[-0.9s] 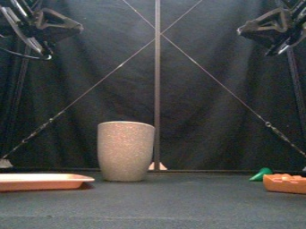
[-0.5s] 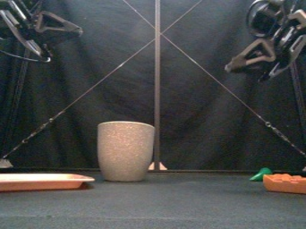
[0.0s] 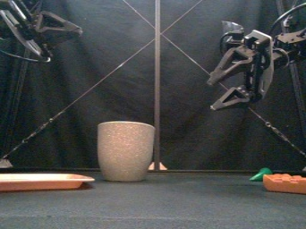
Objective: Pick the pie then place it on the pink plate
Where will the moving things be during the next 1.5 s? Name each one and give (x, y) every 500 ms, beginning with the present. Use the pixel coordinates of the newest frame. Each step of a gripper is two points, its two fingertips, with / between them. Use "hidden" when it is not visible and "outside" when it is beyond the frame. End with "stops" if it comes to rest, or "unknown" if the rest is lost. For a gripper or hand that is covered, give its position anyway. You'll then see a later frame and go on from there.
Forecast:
left gripper: (82, 31)/(81, 33) (82, 31)/(81, 34) (81, 34)/(80, 38) (81, 38)/(80, 41)
right gripper: (208, 83)/(212, 108) outside outside (302, 166)/(304, 155)

